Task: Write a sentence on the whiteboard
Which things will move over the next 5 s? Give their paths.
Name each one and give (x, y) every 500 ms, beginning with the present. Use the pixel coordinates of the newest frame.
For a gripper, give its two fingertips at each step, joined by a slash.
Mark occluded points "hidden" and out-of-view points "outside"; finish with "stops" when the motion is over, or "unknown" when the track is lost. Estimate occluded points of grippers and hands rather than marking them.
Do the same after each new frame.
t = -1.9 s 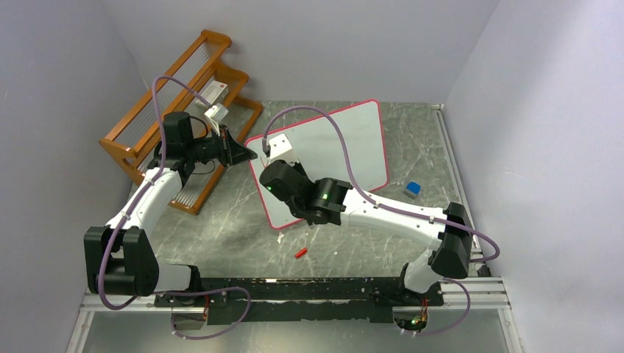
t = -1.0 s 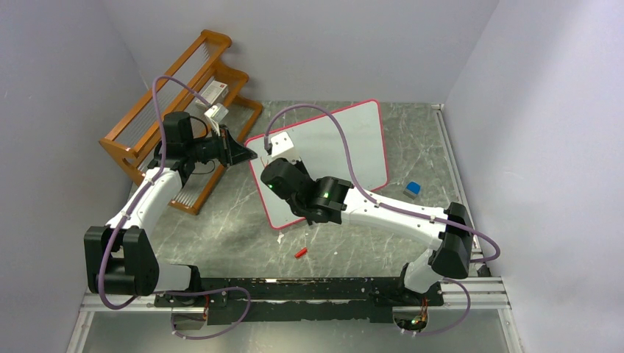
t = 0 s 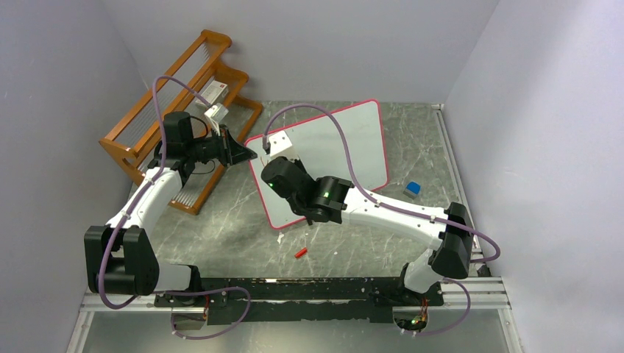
robot's right gripper: (288, 172)/(290, 171) (288, 175)/(290, 173) (290, 177)/(292, 176) (293, 177)/(295, 176) (296, 174)/(298, 172) (296, 169)/(298, 168) (295, 170)/(298, 169) (297, 175)/(300, 174) (299, 179)/(301, 178) (299, 173)/(301, 172) (296, 169)/(299, 168)

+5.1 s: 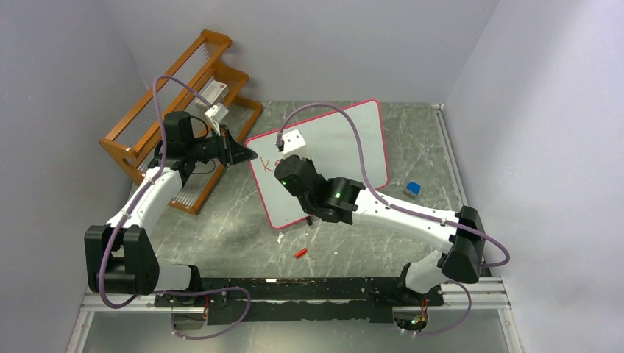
robot's right gripper: (295, 170)/(298, 169) (296, 170)/(299, 169) (299, 169)/(301, 168) (300, 173)/(302, 172) (298, 174)/(301, 173) (297, 175)/(300, 174) (305, 172)/(307, 171) (318, 167)/(320, 166) stops

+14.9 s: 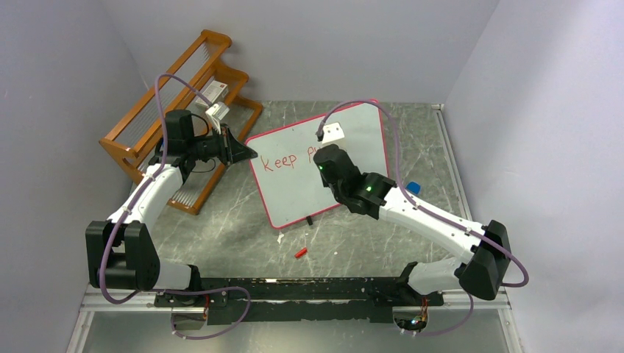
robot's right gripper: (328, 165)/(330, 164) (332, 161)/(335, 160) (332, 157)/(334, 157) (331, 158)/(333, 158) (330, 157)/(332, 157) (329, 158)/(331, 157) (329, 159)/(331, 159) (332, 161)/(334, 161) (331, 164)/(334, 163) (335, 159)/(337, 159) (333, 152)/(336, 151)

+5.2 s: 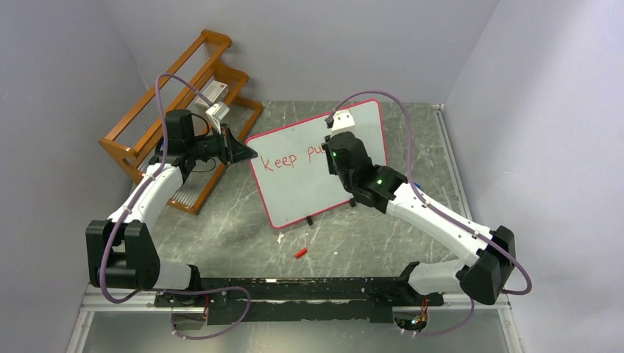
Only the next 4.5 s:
robot's right gripper: (332, 151)/(335, 150) (332, 153)/(335, 152) (334, 158)/(336, 158) (335, 162)/(338, 162) (335, 159)/(338, 158) (334, 158)/(337, 157) (336, 155)/(339, 154) (338, 156)/(340, 155) (339, 159)/(341, 159) (341, 161)/(344, 160)

